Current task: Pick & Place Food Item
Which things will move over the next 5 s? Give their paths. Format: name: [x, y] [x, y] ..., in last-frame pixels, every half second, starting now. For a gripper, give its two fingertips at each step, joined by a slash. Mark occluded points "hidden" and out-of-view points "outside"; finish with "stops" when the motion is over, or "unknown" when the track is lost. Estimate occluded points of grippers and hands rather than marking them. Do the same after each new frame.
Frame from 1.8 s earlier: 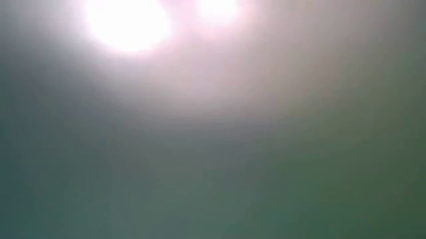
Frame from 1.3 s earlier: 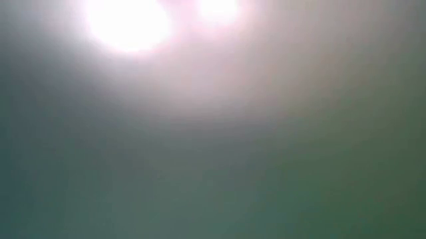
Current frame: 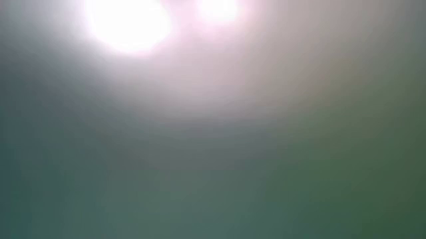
robot's right gripper: outside outside [392, 64]/[389, 67] [311, 64]/[310, 68] [259, 87]/[257, 89] [227, 108]/[226, 107] [195, 119]/[193, 118] [147, 138]/[149, 136] [135, 143]/[137, 142] [129, 151]/[133, 150] [127, 148]/[130, 147]

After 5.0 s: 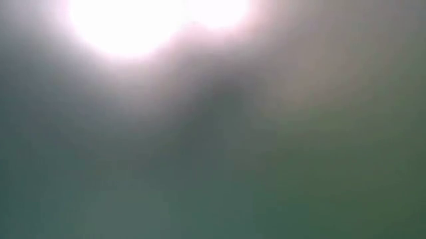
robot's right gripper: [127, 148]/[130, 147] [127, 149]/[130, 147] [127, 150]/[129, 147] [128, 149]/[128, 149] [134, 155]/[134, 155] [164, 152]/[164, 152] [238, 150]/[238, 150] [295, 162]/[295, 162] [306, 160]/[306, 160] [308, 161]/[308, 161] [308, 160]/[304, 161]

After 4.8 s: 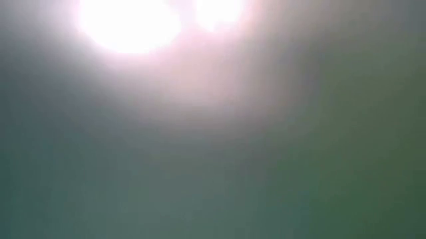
robot's right gripper: [307, 161]/[305, 161] [307, 152]/[300, 154] [307, 157]/[296, 158] [311, 175]/[300, 174] [304, 173]/[295, 171] [300, 172]/[297, 172] [298, 171]/[298, 171] [292, 140]/[291, 140] [296, 88]/[295, 89] [333, 41]/[332, 43] outside

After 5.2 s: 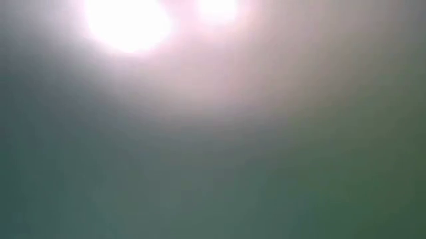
robot's right gripper: outside outside outside outside outside outside outside outside [361, 26]/[357, 38] [294, 56]/[296, 61] [250, 83]/[252, 85]

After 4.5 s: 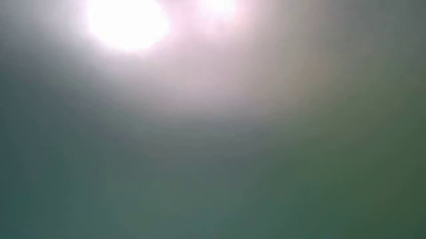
robot's right gripper: [294, 56]/[296, 61] [250, 83]/[252, 85] [214, 107]/[219, 106] [205, 109]/[206, 107] [206, 118]/[208, 119] [187, 124]/[194, 125] [182, 139]/[191, 139] [184, 145]/[194, 145] [176, 141]/[186, 139] [174, 141]/[190, 138] [176, 139]/[194, 137]

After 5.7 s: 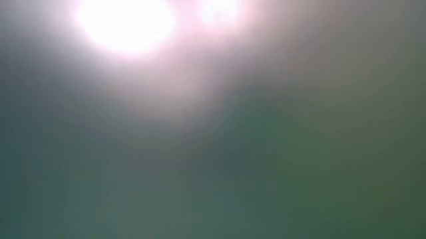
robot's right gripper: [179, 140]/[197, 140] [177, 142]/[195, 142] [178, 144]/[195, 145] [181, 144]/[192, 145] [187, 146]/[188, 146] [186, 147]/[186, 147] [191, 143]/[192, 143] [222, 139]/[222, 139] [254, 139]/[254, 139] [268, 126]/[268, 126] [290, 106]/[290, 106]

